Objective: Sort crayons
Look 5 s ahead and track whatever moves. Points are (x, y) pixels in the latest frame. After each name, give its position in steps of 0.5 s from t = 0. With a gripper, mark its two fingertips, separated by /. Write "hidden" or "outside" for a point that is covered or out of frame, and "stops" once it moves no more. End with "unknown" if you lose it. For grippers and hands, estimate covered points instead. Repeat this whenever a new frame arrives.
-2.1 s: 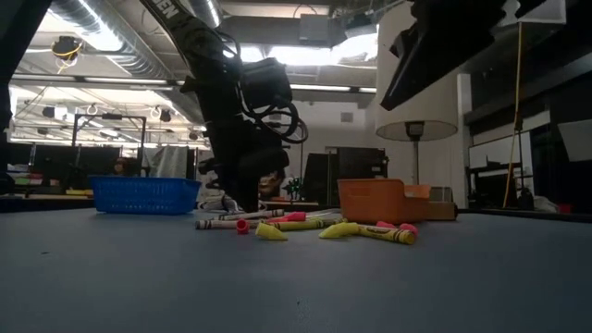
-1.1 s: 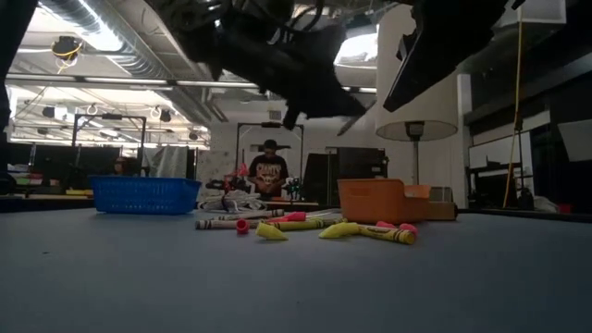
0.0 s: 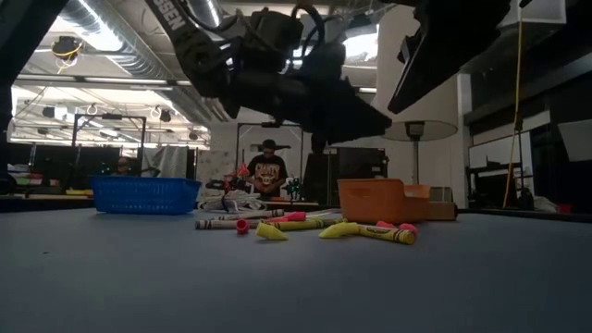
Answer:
yellow crayon: (379, 233) (379, 233) (379, 233) (379, 233) (379, 233) (379, 232) (375, 228) (344, 201) (211, 139) (68, 107) (7, 108)
yellow eraser cap: (346, 228) (346, 228) (346, 228) (346, 228) (342, 228) (331, 228) (320, 227) (316, 227) stops
robot's left gripper: (386, 126)/(389, 119) (382, 153)/(382, 149) (389, 154)/(388, 153) (406, 157)/(405, 155) (387, 223)/(385, 224) (368, 240)/(367, 241) (366, 241)/(366, 241) (351, 196)/(351, 196) (217, 135)/(217, 134) (53, 113)/(52, 111) outside
robot's right gripper: (398, 103)/(392, 111) (411, 105)/(402, 114) (412, 105)/(403, 114) (427, 111)/(415, 120) (431, 115)/(419, 123) (431, 115)/(419, 123) (431, 115)/(419, 123) (429, 115)/(418, 123) (413, 115)/(405, 120) (391, 105)/(387, 111) (383, 104)/(380, 108)

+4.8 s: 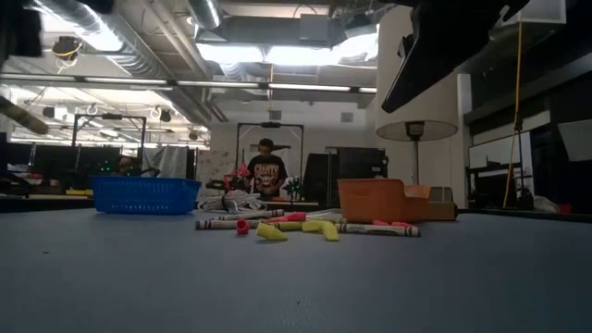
pale purple crayon: (375, 229) (375, 229) (375, 229) (375, 229) (375, 229) (375, 229) (375, 229) (375, 228) (361, 165) (385, 150) (390, 166)
robot's left gripper: outside outside outside outside outside outside outside (49, 80)/(51, 69) (119, 98)/(122, 92) (155, 107)/(159, 103) (185, 109)/(191, 106)
robot's right gripper: (389, 105)/(385, 110) (372, 93)/(370, 99) (368, 89)/(367, 96) (363, 118)/(362, 121) (349, 171)/(349, 166) (355, 233)/(354, 227) (356, 233)/(355, 231) (357, 230)/(356, 229) (349, 167)/(348, 167) (378, 155)/(377, 154) (384, 170)/(383, 170)

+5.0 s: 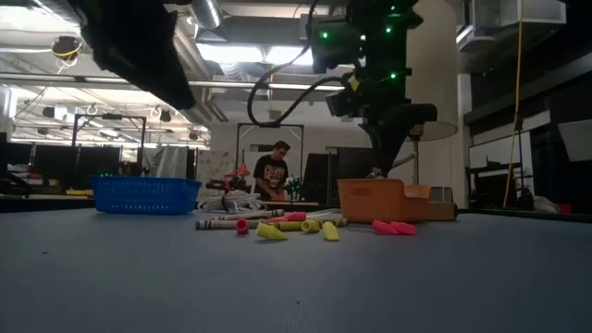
pale purple crayon: (390, 166) (381, 176) hidden hidden hidden hidden hidden hidden hidden hidden hidden
pale purple crayon: (235, 224) (235, 224) (235, 224) (235, 224) (235, 224) (235, 224) (235, 224) (236, 224) (276, 185) (319, 144) (363, 129)
green crayon: (300, 225) (300, 225) (300, 225) (300, 225) (300, 225) (300, 225) (300, 225) (308, 226) stops
yellow eraser cap: (311, 226) (311, 226) (311, 226) (311, 226) (311, 226) (311, 226) (311, 226) (319, 227) (322, 226) stops
robot's left gripper: (185, 109)/(191, 106) (199, 118)/(205, 116) (226, 118)/(232, 114) (242, 124)/(249, 121) (251, 160)/(256, 158) (237, 210)/(241, 212) (232, 233)/(236, 236) (234, 234)/(234, 235) (236, 217)/(236, 217) (309, 146)/(309, 146) (371, 116)/(371, 116)
robot's right gripper: (384, 170)/(383, 170) (385, 173)/(380, 170) (379, 173)/(373, 169) (407, 172)/(399, 168) (421, 130)/(415, 129) (442, 93)/(438, 94) (499, 127)/(495, 127) (464, 148)/(462, 151) (428, 145)/(427, 150) (418, 151)/(418, 157) (412, 144)/(412, 150)

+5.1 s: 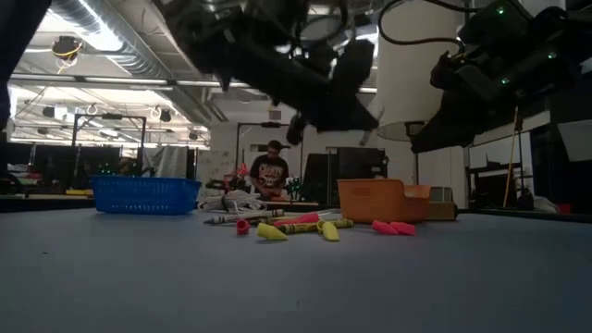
pale purple crayon: (372, 127) (374, 165) hidden hidden hidden hidden hidden hidden hidden hidden hidden
tan crayon: (252, 216) (252, 216) (252, 216) (252, 216) (252, 216) (252, 216) (252, 216) (253, 216) (245, 197) (220, 166) (188, 154)
robot's left gripper: (374, 123)/(374, 123) (367, 153)/(372, 150) (365, 154)/(374, 149) (356, 151)/(364, 147) (307, 184)/(313, 182) (264, 207)/(268, 207) (261, 226)/(267, 227) (261, 230)/(263, 230) (262, 206)/(263, 206) (217, 153)/(217, 153) (174, 149)/(174, 149)

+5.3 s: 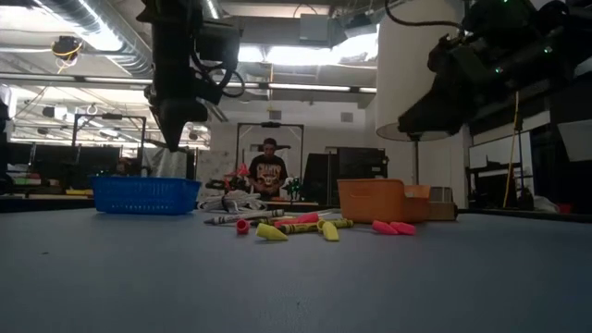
yellow-green crayon: (314, 224) (314, 224) (314, 224) (314, 224) (314, 224) (314, 224) (314, 224) (313, 223) (308, 220) (281, 168) (234, 88)
robot's left gripper: (173, 149)/(173, 149) (179, 148)/(182, 150) (185, 148)/(188, 150) (187, 148)/(189, 150) (188, 148)/(190, 150) (188, 148)/(191, 150) (189, 148)/(191, 150) (187, 148)/(190, 150) (186, 133)/(188, 134) (161, 103)/(163, 102) (112, 78)/(110, 74)
robot's right gripper: (398, 121)/(399, 129) (381, 73)/(379, 85) (363, 88)/(358, 97) (341, 164)/(337, 164) (340, 211)/(336, 206) (348, 227)/(343, 222) (345, 231)/(340, 227) (345, 231)/(344, 230) (345, 230)/(344, 229) (312, 179)/(311, 179) (246, 91)/(246, 91)

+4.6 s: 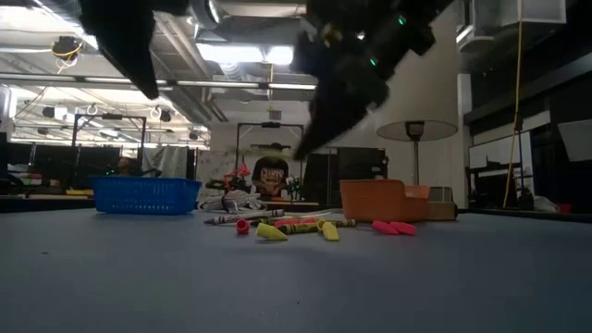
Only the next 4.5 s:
yellow-green crayon: (273, 152) (224, 72) (197, 68) (179, 100) (166, 126) (169, 132) hidden hidden hidden hidden
robot's left gripper: (154, 99)/(155, 98) (101, 73)/(99, 69) (87, 64)/(82, 58) (91, 60)/(87, 54) (91, 59)/(87, 53) (91, 59)/(87, 53) (99, 58)/(96, 52) (126, 52)/(125, 47) (179, 54)/(179, 49) (240, 58)/(241, 54)
robot's right gripper: (296, 159)/(296, 159) (241, 81)/(241, 82) (218, 81)/(219, 81) (181, 121)/(182, 121) (181, 136)/(183, 136) (185, 143)/(186, 143) (180, 145)/(190, 143) (208, 136)/(215, 135) (273, 82)/(275, 84) (344, 39)/(341, 47)

